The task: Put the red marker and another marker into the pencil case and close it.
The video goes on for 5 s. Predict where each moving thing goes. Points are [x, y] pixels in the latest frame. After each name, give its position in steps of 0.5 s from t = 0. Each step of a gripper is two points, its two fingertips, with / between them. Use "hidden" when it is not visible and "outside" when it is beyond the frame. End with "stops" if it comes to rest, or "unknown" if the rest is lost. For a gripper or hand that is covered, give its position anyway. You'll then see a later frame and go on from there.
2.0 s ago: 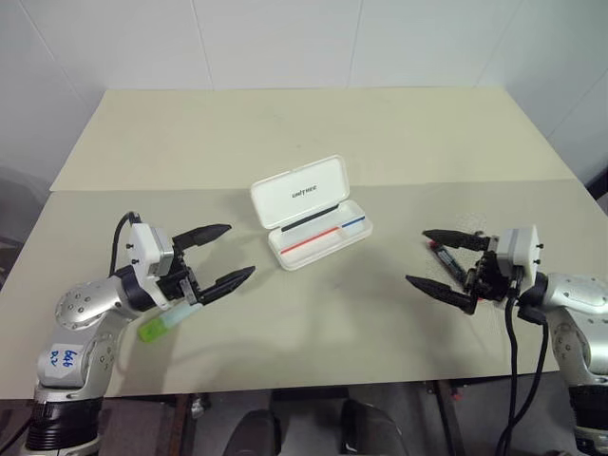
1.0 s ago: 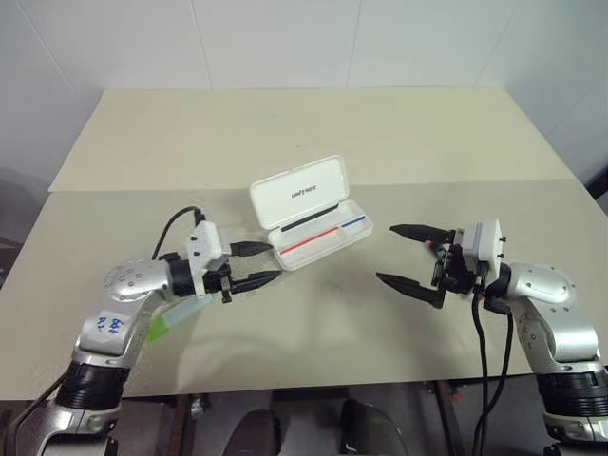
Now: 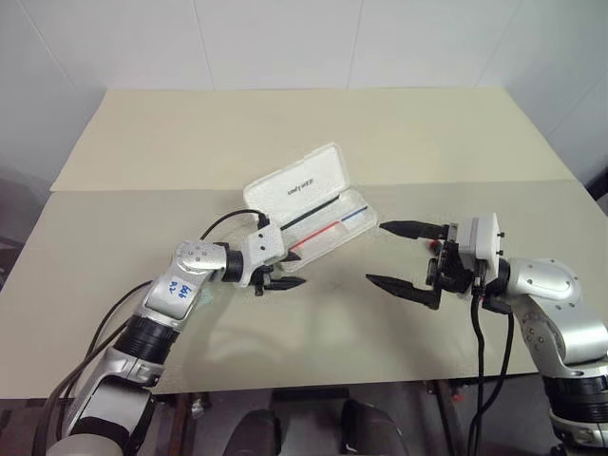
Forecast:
white pencil case: [311, 206] [330, 216] [344, 245] [339, 245] [344, 252] [344, 252] [344, 252] [342, 252] stops
red marker with black barrel: [456, 271] [459, 271] [459, 271] [459, 271] [459, 271] [459, 271] [458, 271] [453, 270] [431, 264] [384, 255] [349, 259]
left gripper: [301, 258]/[306, 280] [303, 271]/[306, 277] [307, 295]/[308, 302] [306, 295]/[308, 304] [318, 289]/[319, 322] [322, 266]/[328, 301] [291, 255]/[294, 297] [256, 241]/[260, 283] [249, 237]/[256, 279] [246, 242]/[254, 282] [243, 246]/[252, 285]
right gripper: [379, 225]/[366, 276] [387, 227]/[380, 281] [386, 225]/[380, 279] [386, 228]/[379, 281] [387, 227]/[378, 279] [409, 229]/[394, 271] [458, 247]/[432, 271] [469, 262]/[447, 275] [438, 260]/[429, 269] [389, 249]/[384, 262] [353, 252]/[351, 267]

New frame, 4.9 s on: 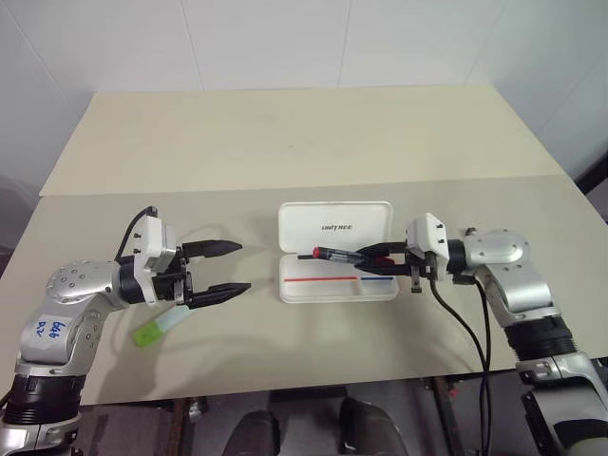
red marker with black barrel: [353, 258] [337, 261] [335, 260] [334, 260] [334, 260] [336, 260] stops
pale highlighter with green cap: [170, 319] [170, 319] [170, 319] [170, 319] [170, 319] [173, 314] [198, 295] [255, 274] [300, 276] [321, 282] [326, 288]
left gripper: [242, 246]/[251, 285] [243, 247]/[253, 285] [236, 255]/[247, 292] [194, 279]/[210, 313] [168, 302]/[185, 333] [170, 304]/[181, 323] [195, 288]/[205, 304] [251, 266]/[258, 285] [296, 268]/[301, 287] [317, 273]/[322, 293] [322, 275]/[324, 304]
right gripper: [356, 252]/[354, 266] [342, 252]/[340, 272] [340, 239]/[343, 286] [370, 241]/[378, 295] [386, 245]/[397, 299] [387, 246]/[398, 301] [385, 249]/[397, 304] [392, 253]/[400, 307] [401, 256]/[403, 311] [405, 257]/[403, 312] [412, 253]/[406, 305]

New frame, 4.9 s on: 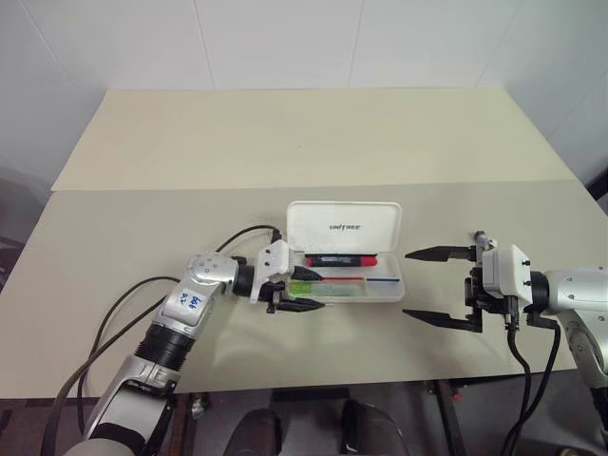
small gray eraser: [483, 239] [483, 239] [483, 239] [483, 239] [473, 238] [436, 220] [400, 265] [379, 284] stops
left gripper: [323, 278]/[325, 305] [320, 264]/[323, 300] [317, 250]/[321, 295] [302, 231]/[307, 281] [293, 222]/[299, 273] [288, 221]/[295, 273] [285, 231]/[293, 281] [285, 234]/[293, 284] [285, 234]/[293, 283] [265, 226]/[275, 273] [255, 229]/[261, 254]
right gripper: [405, 256]/[402, 311] [440, 243]/[422, 281] [475, 230]/[442, 251] [490, 234]/[456, 243] [479, 235]/[458, 238] [440, 215]/[427, 220] [400, 258]/[395, 269] [377, 278]/[374, 291] [370, 261]/[373, 298] [401, 251]/[404, 298] [409, 235]/[408, 282]

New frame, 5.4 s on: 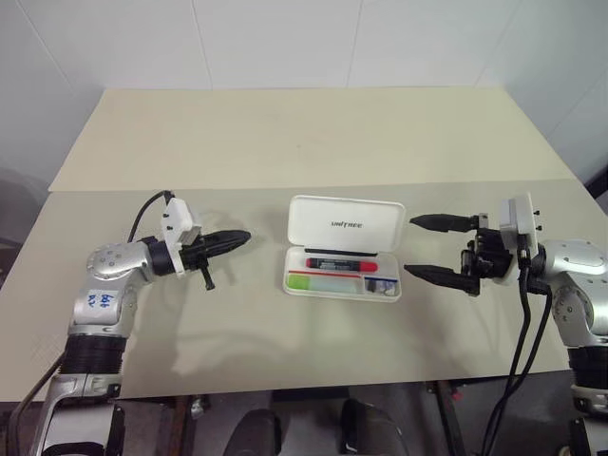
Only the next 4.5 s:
white pencil case: [344, 248] [344, 248] [346, 248] [350, 254] [353, 264] [352, 277] [351, 282] stops
pale highlighter with green cap: [323, 284] [323, 284] [325, 284] [328, 289] [331, 295] [331, 296] hidden hidden hidden hidden
left gripper: [250, 234]/[251, 237] [277, 225]/[279, 229] [283, 220]/[284, 224] [295, 224]/[296, 228] [314, 229]/[315, 232] [328, 249]/[329, 253] [329, 276]/[330, 280] [326, 269]/[327, 273] [283, 247]/[289, 264] [258, 242]/[271, 276]
right gripper: [409, 220]/[404, 267] [416, 235]/[411, 280] [419, 238]/[414, 281] [424, 243]/[419, 286] [429, 251]/[424, 291] [438, 258]/[433, 296] [437, 260]/[433, 299] [415, 262]/[410, 300] [421, 253]/[414, 294] [436, 243]/[428, 285]

